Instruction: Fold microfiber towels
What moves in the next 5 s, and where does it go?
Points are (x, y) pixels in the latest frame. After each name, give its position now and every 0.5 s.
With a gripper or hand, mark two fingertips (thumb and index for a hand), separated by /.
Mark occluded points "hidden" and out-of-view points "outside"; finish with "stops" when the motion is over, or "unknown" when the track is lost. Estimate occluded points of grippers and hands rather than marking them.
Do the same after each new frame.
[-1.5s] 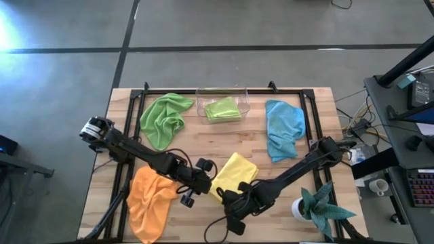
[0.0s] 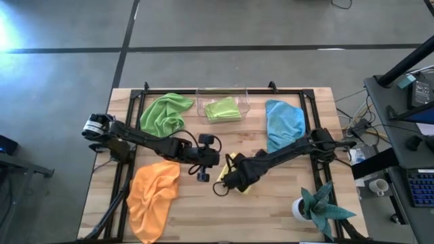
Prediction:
yellow microfiber towel: (237, 174) (237, 174) (237, 174) (238, 173) (239, 173) (240, 172) (241, 171) (241, 170) (237, 170) (227, 165) (218, 143)
robot's left gripper: (219, 159)/(219, 159) (217, 159)/(217, 159) (215, 157)/(215, 161) (217, 175)/(215, 181) (221, 180)/(218, 185) (224, 181)/(222, 187) (225, 178)/(223, 183) (226, 180)/(226, 180) (221, 177)/(221, 178) (217, 165)/(217, 165) (209, 141)/(209, 141)
robot's right gripper: (252, 170)/(252, 170) (251, 169)/(253, 166) (260, 170)/(263, 165) (252, 184)/(254, 179) (243, 193)/(244, 187) (241, 195)/(242, 189) (242, 194)/(244, 188) (243, 188)/(243, 188) (240, 191)/(240, 190) (236, 175)/(236, 174) (227, 147)/(227, 147)

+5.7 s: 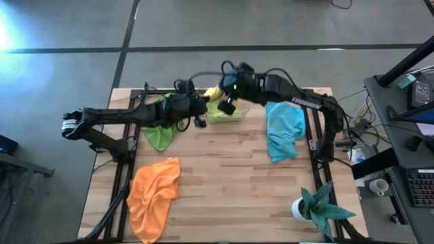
yellow microfiber towel: (216, 94) (221, 79) (219, 72) (222, 83) (222, 92) (221, 99) (221, 104) (222, 105) (223, 106) (222, 108) (218, 110)
hand on the right: outside (247, 239)/(256, 232) (250, 216)/(255, 205) (248, 222)/(255, 213) (252, 234)/(260, 226) outside outside outside outside outside outside
robot's left gripper: (209, 96)/(209, 96) (212, 74)/(212, 74) (210, 69)/(210, 69) (210, 84)/(210, 84) (213, 101)/(213, 101) (213, 106)/(213, 106) (212, 109)/(212, 109) (212, 112)/(212, 113) (211, 108)/(211, 112) (206, 110)/(207, 113) (200, 115)/(201, 118)
robot's right gripper: (224, 86)/(224, 86) (225, 67)/(225, 67) (226, 61)/(226, 61) (228, 83)/(228, 83) (233, 97)/(233, 97) (233, 104)/(233, 104) (234, 108)/(234, 108) (234, 108)/(234, 108) (235, 111)/(235, 108) (238, 101)/(239, 98) (247, 87)/(247, 85)

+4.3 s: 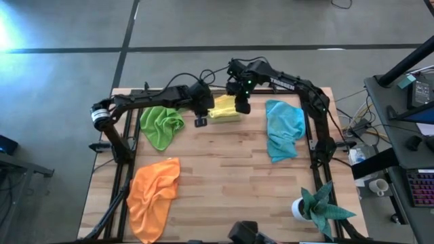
yellow microfiber towel: (223, 106) (220, 109) (216, 112) (214, 114) (213, 114) (217, 111) (222, 108) stops
clear plastic bin: (222, 106) (218, 109) (215, 112) (213, 113) (212, 113) (216, 110) (222, 106) stops
lime green folded towel: (222, 111) (219, 114) (216, 117) (214, 119) (214, 119) (218, 115) (223, 112) stops
robot's left gripper: (208, 108)/(208, 111) (202, 112)/(203, 115) (200, 111)/(200, 114) (191, 110)/(192, 113) (185, 132)/(185, 134) (194, 124)/(195, 127) (196, 110)/(197, 113) (188, 109)/(190, 111) (180, 119)/(181, 121) (175, 144)/(176, 147) (170, 157)/(171, 159)
robot's right gripper: (236, 107)/(236, 104) (243, 92)/(243, 90) (248, 88)/(249, 86) (248, 91)/(248, 89) (248, 91)/(248, 89) (249, 92)/(250, 90) (252, 94)/(252, 93) (255, 95)/(255, 94) (253, 100)/(254, 98) (248, 121)/(249, 119) (249, 149)/(250, 146)

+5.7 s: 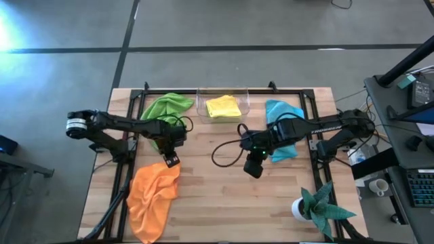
orange microfiber towel: (152, 198) (152, 198) (152, 198) (152, 198) (152, 198) (152, 198) (152, 198) (153, 197) (156, 195) (158, 194) (162, 190)
robot's left gripper: (171, 157)/(172, 160) (171, 162)/(172, 165) (175, 161)/(174, 164) (171, 163)/(171, 166) (174, 163)/(174, 165) (174, 156)/(175, 158) (173, 159)/(174, 162) (173, 160)/(173, 160) (177, 158)/(177, 158) (179, 152)/(179, 152) (182, 149)/(182, 149)
robot's right gripper: (247, 163)/(248, 161) (243, 163)/(244, 161) (243, 162)/(244, 160) (240, 162)/(241, 160) (240, 165)/(241, 163) (240, 166)/(241, 163) (240, 166)/(241, 163) (240, 166)/(241, 163) (240, 166)/(241, 163) (224, 169)/(225, 166) (206, 167)/(208, 162)

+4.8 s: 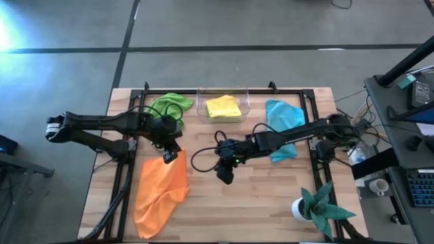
orange microfiber towel: (160, 192) (165, 188) (166, 186) (166, 186) (172, 182) (174, 178) (176, 169) (178, 166) stops
robot's left gripper: (181, 150)/(181, 150) (184, 146)/(184, 146) (184, 144)/(184, 144) (184, 144)/(184, 144) (185, 141)/(185, 141) (183, 134)/(183, 134) (183, 125)/(183, 125) stops
robot's right gripper: (215, 170)/(217, 165) (199, 163)/(200, 158) (193, 153)/(195, 148) (188, 159)/(190, 155) (186, 166)/(188, 162) (190, 171)/(192, 167) (193, 177)/(195, 173) (199, 183)/(202, 179) (204, 185)/(207, 182) stops

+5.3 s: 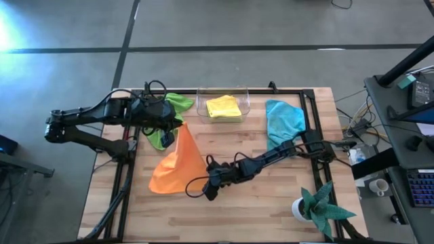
orange microfiber towel: (179, 166) (182, 166) (190, 165) (204, 163) (211, 167) (210, 178) (209, 186) (209, 179) (209, 172) (209, 174) (207, 177)
robot's left gripper: (182, 123)/(182, 123) (182, 123)/(182, 123) (182, 127)/(182, 127) (182, 130)/(182, 130) (177, 145)/(177, 145) (173, 157)/(173, 157) (169, 175)/(169, 175) (181, 159)/(181, 159) (180, 137)/(180, 137) (179, 135)/(179, 135) (178, 146)/(178, 146)
robot's right gripper: (205, 185)/(208, 182) (206, 183)/(207, 183) (217, 177)/(217, 177) (226, 168)/(226, 168) (231, 166)/(231, 166) (240, 186)/(240, 186) (248, 200)/(248, 200) (250, 175)/(250, 175) (246, 161)/(246, 161) (243, 158)/(243, 158) (243, 172)/(243, 172)

